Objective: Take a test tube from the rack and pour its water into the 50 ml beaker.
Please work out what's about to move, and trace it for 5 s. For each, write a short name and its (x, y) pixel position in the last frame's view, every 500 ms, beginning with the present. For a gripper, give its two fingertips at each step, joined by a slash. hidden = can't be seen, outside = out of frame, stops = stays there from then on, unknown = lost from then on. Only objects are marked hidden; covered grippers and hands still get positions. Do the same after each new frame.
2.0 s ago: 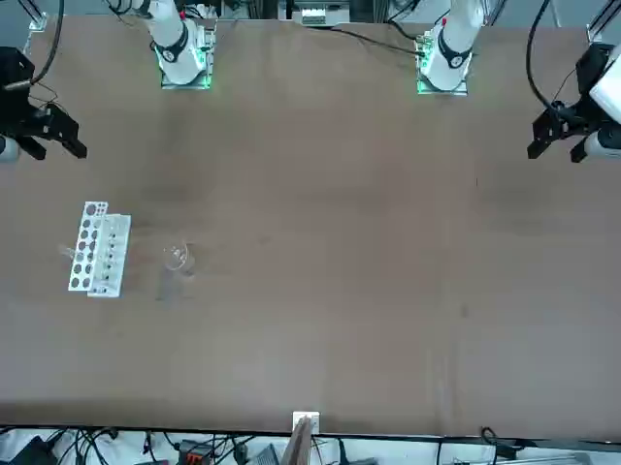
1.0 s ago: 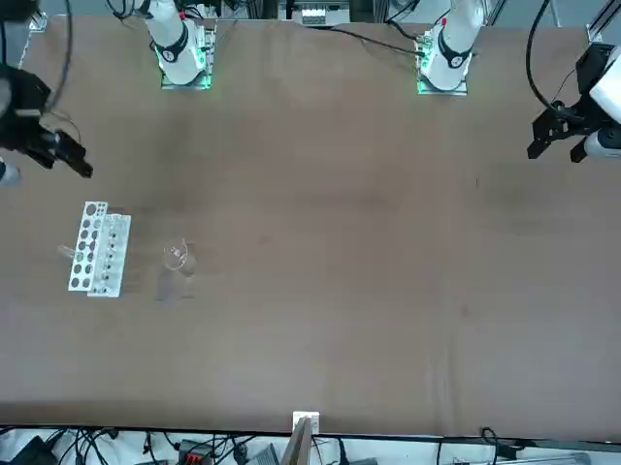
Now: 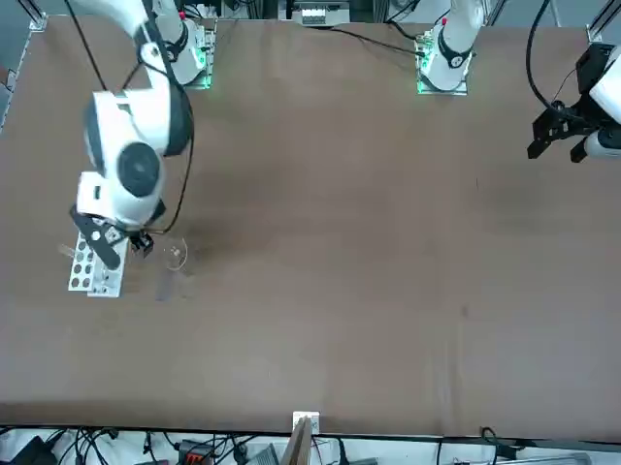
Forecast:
left gripper: (148, 225)/(120, 250) (124, 233)/(112, 265) (106, 235)/(99, 271) (96, 235)/(93, 273) (95, 236)/(91, 275) (88, 236)/(83, 274) (81, 234)/(75, 271) (77, 232)/(69, 268) (72, 233)/(64, 267) (69, 233)/(62, 266) (67, 235)/(60, 263)

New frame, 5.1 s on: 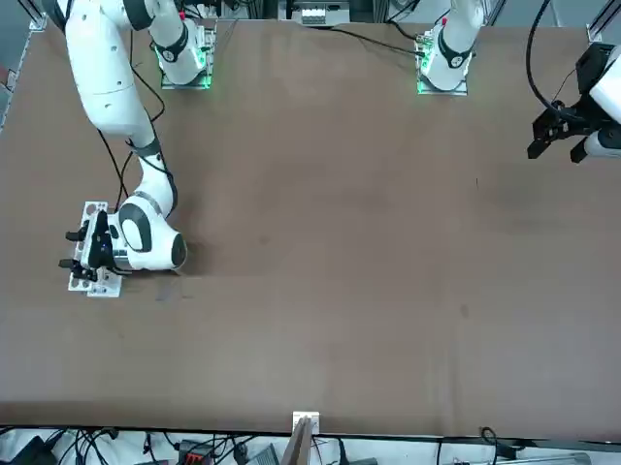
clear glass test tube: (82, 257) (82, 257) (82, 256) (82, 255) (75, 254) hidden hidden hidden hidden (163, 225) (191, 237)
left gripper: (67, 235)/(60, 263) (65, 239)/(60, 260) (65, 242)/(60, 258) (64, 243)/(60, 258) (53, 241)/(49, 257) (36, 236)/(32, 252) (19, 231)/(16, 248) (60, 221)/(56, 238) (109, 210)/(106, 228) (155, 217)/(154, 233) (180, 231)/(181, 247)

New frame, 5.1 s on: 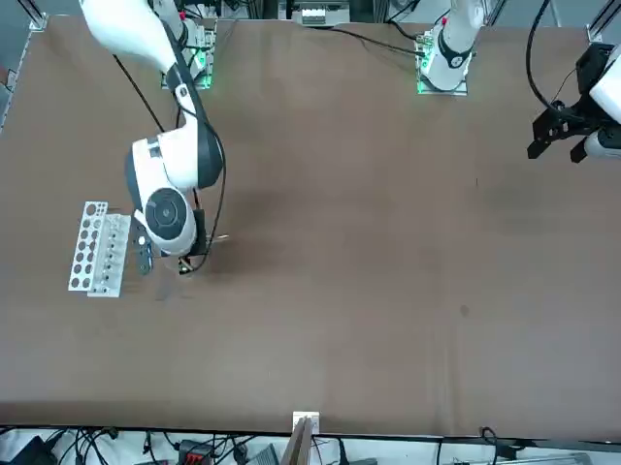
left gripper: (186, 234)/(187, 250) (194, 236)/(196, 252) (199, 237)/(201, 253) (196, 237)/(198, 253) stops

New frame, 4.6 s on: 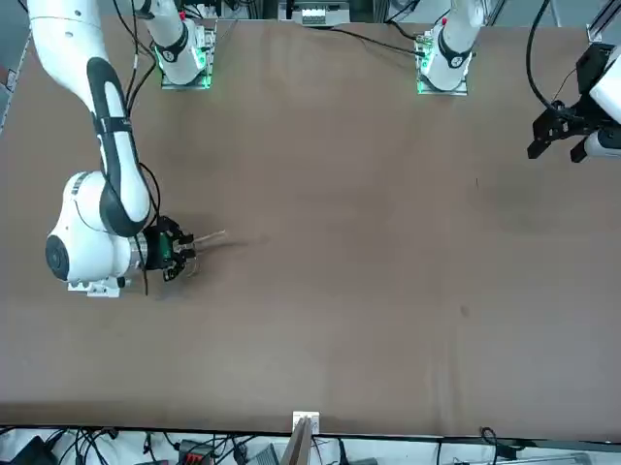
clear glass test tube: (199, 240) (198, 241) (199, 241) (196, 245) (166, 232) (131, 220) hidden hidden hidden hidden (56, 246)
left gripper: (193, 237)/(195, 253) (192, 238)/(194, 254) (192, 238)/(195, 253) (184, 240)/(186, 255) (151, 224)/(152, 242) (102, 210)/(100, 228) (53, 209)/(48, 226) (32, 214)/(24, 229) (28, 217)/(20, 232) (31, 222)/(22, 238) (34, 227)/(26, 243)

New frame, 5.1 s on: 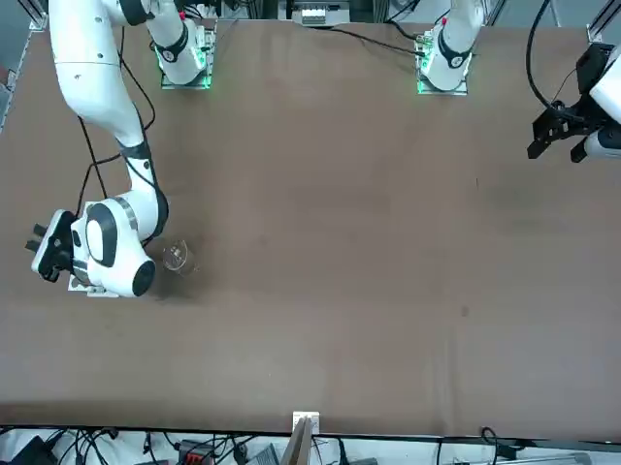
clear glass test tube: (56, 246) (57, 246) (59, 248) (61, 249) (65, 250) (70, 252) (74, 253) (76, 254) (78, 255) stops
left gripper: (35, 229)/(27, 244) (37, 229)/(28, 244) (38, 231)/(29, 246) (39, 231)/(31, 247) (44, 233)/(36, 248) (49, 235)/(42, 250) (54, 236)/(47, 252) (56, 237)/(49, 252) (58, 237)/(51, 253) (60, 236)/(52, 254) (62, 234)/(53, 256)

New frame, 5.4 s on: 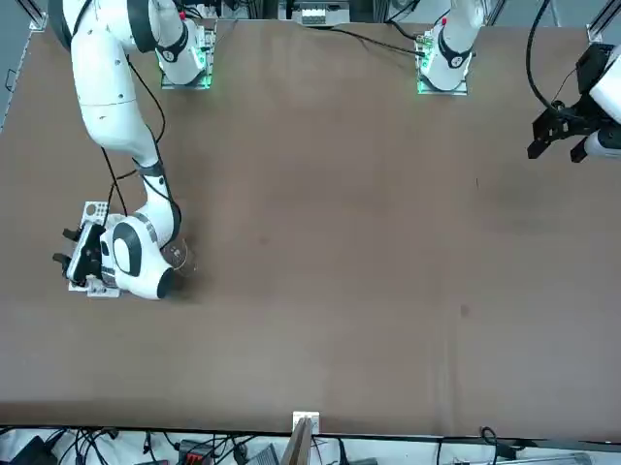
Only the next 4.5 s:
left gripper: (64, 232)/(54, 257) (66, 228)/(52, 264) (52, 218)/(39, 257) (41, 201)/(25, 242) (72, 203)/(42, 212) (87, 194)/(49, 189) (87, 175)/(47, 171) (89, 156)/(49, 153) (95, 140)/(54, 142) (91, 136)/(50, 139)

